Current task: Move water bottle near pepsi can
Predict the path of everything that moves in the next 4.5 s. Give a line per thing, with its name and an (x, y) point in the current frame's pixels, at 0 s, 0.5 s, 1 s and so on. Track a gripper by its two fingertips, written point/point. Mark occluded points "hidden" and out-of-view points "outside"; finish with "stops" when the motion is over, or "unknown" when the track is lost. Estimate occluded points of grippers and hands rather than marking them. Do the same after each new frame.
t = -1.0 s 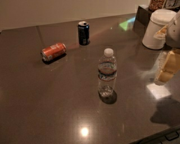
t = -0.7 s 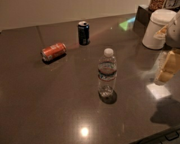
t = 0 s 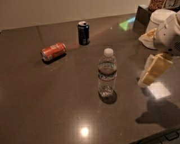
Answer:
clear plastic water bottle: (107, 74) (107, 74) (107, 74) (107, 72) (107, 70) (107, 55) (107, 39) (102, 33) (98, 33) (95, 32)
robot gripper: (140, 85)/(139, 39) (126, 86)/(127, 41) (112, 86)/(115, 43) (108, 79)/(111, 50) (103, 72)/(108, 57) (103, 55)/(107, 43) (103, 38)/(107, 28) (97, 31)/(102, 22) (93, 30)/(98, 21) (90, 30)/(95, 22)

